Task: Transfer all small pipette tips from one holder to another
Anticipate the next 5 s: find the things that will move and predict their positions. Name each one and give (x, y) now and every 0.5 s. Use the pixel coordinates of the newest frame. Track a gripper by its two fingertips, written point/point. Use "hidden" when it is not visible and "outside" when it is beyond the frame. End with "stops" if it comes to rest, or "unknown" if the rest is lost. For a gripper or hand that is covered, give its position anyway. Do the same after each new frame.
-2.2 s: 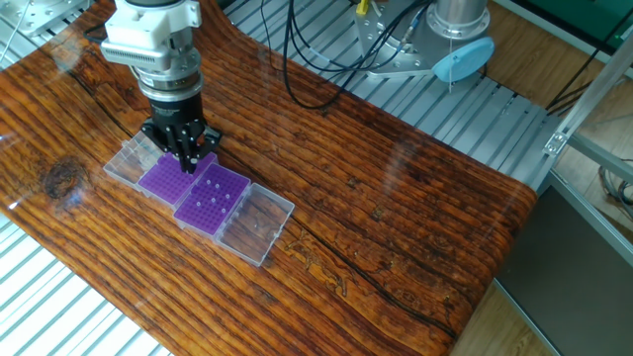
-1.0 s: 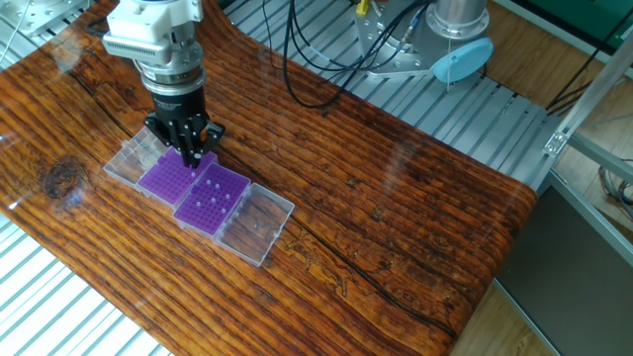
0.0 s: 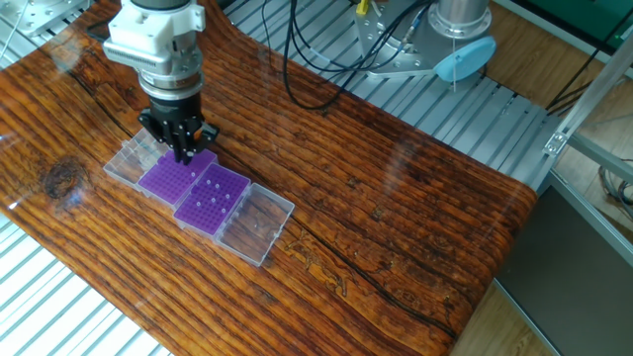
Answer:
gripper: (191, 162)/(180, 159) (185, 157)/(175, 153) (184, 151)/(175, 146) (187, 147)/(179, 142) (188, 146)/(180, 141) (189, 145)/(181, 140) (190, 144)/(183, 140) stops

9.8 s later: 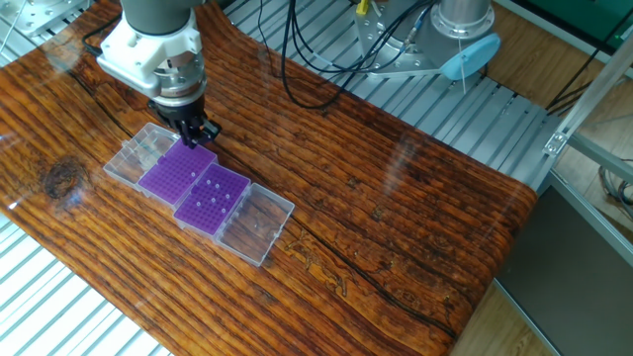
gripper: (196, 145)/(188, 141) (202, 149)/(195, 145) (206, 149)/(198, 145) (211, 149)/(202, 146) (214, 160)/(205, 157) (212, 172)/(203, 168) (209, 178)/(199, 175) (208, 185)/(198, 181) (210, 186)/(200, 183) stops

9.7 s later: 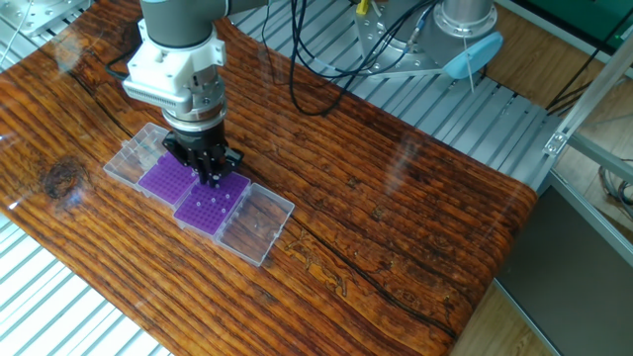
small clear pipette tip: (209, 182) hidden hidden hidden hidden (208, 178) (208, 176) (208, 169) (204, 163) (194, 158) (189, 157)
gripper: (216, 184)/(205, 180) (214, 184)/(205, 181) (212, 184)/(205, 182) (209, 183)/(206, 182) (208, 181)/(207, 181) (208, 179)/(207, 179) (208, 174)/(207, 174) (209, 166)/(208, 166) (205, 158)/(204, 157) (194, 152)/(193, 152) (189, 152)/(188, 152)

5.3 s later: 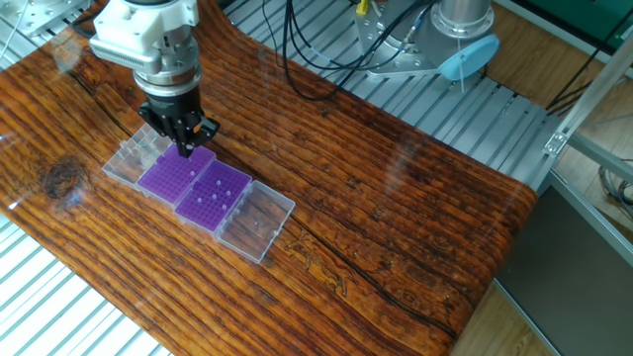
gripper: (188, 153)/(187, 153) (187, 157)/(186, 157) (187, 161)/(186, 161) (187, 163)/(186, 163) (187, 163)/(186, 163) (187, 164)/(186, 164) (187, 166)/(186, 166) (187, 169)/(186, 169) (187, 167)/(186, 166) stops

